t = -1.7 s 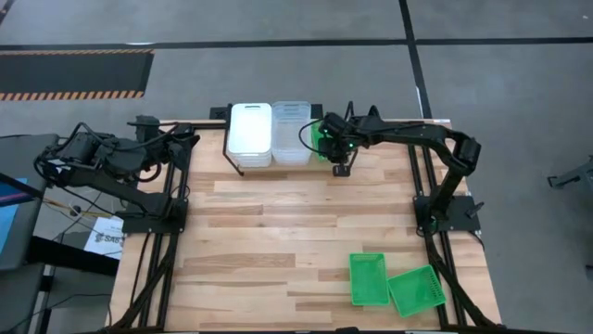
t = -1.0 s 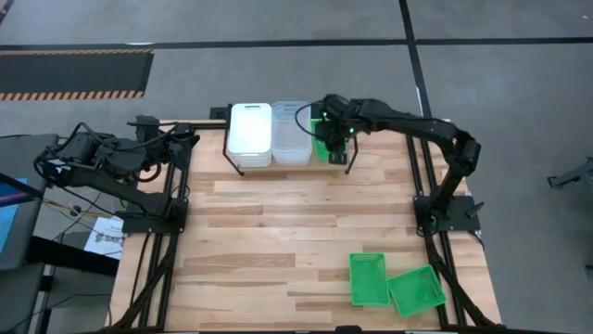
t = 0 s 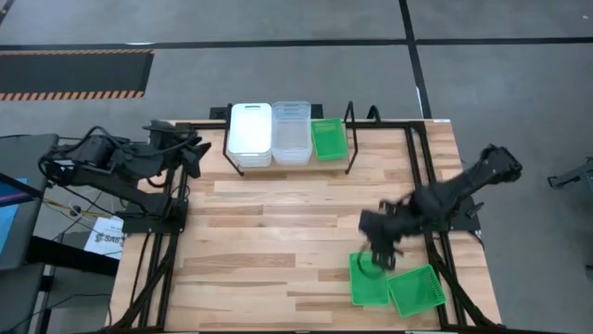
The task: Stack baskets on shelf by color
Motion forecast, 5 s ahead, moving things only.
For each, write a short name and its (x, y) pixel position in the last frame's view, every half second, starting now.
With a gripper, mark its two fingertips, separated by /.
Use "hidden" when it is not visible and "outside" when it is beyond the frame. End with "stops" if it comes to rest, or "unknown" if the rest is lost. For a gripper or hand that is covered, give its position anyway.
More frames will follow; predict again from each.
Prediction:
green plastic basket: (369, 278) (369, 278) (369, 278) (352, 253) (337, 148) (331, 124) (330, 131) (330, 136) stops
robot's left gripper: (202, 138)/(210, 144) (207, 150)/(215, 157) (210, 152)/(218, 160) (212, 155)/(219, 162) (211, 152)/(219, 159) (210, 149)/(218, 155) (210, 149)/(218, 155) (210, 149)/(218, 155) stops
robot's right gripper: (370, 248)/(372, 235) (371, 307)/(371, 292) (367, 312)/(367, 295) (355, 290)/(355, 290) (326, 165)/(326, 165) (326, 140)/(326, 140) (331, 149)/(331, 149) (331, 152)/(330, 150) (332, 153)/(331, 149) (330, 148)/(330, 134) (352, 196)/(361, 184)

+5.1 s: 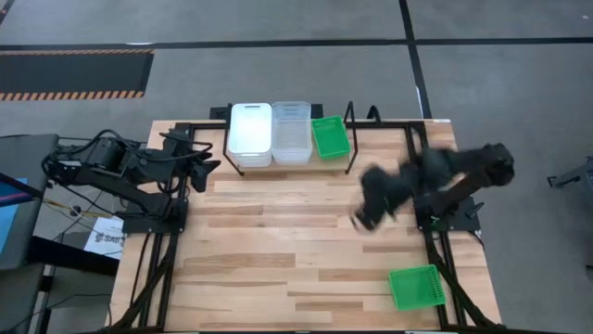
green plastic basket: (416, 288) (416, 286) (415, 285) (406, 269) (362, 192) (335, 141) (333, 128) (331, 119) (330, 127) (330, 132) (331, 135)
robot's right gripper: (360, 214)/(371, 203) (383, 294)/(399, 288) (386, 296)/(401, 292) (384, 294)/(384, 294) (338, 206)/(339, 206) (329, 160)/(329, 160) (331, 144)/(331, 144) (338, 135)/(338, 135) (338, 144)/(338, 144) (340, 148)/(340, 148) (340, 150)/(339, 146)

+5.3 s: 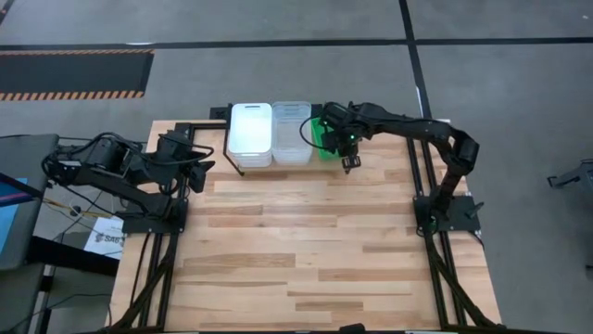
robot's left gripper: (206, 155)/(214, 162) (209, 159)/(216, 168) (193, 140)/(195, 150) (201, 162)/(201, 171) (205, 170)/(204, 179) (205, 171)/(205, 181) (214, 177)/(214, 186) (227, 188)/(227, 196) stops
robot's right gripper: (341, 152)/(339, 143) (339, 135)/(341, 120) (367, 163)/(371, 150) (367, 183)/(371, 172) (366, 187)/(372, 177) (369, 188)/(372, 176) (381, 184)/(383, 172) (372, 191)/(374, 180) (371, 197)/(373, 185) (371, 203)/(372, 190) (371, 203)/(372, 190)

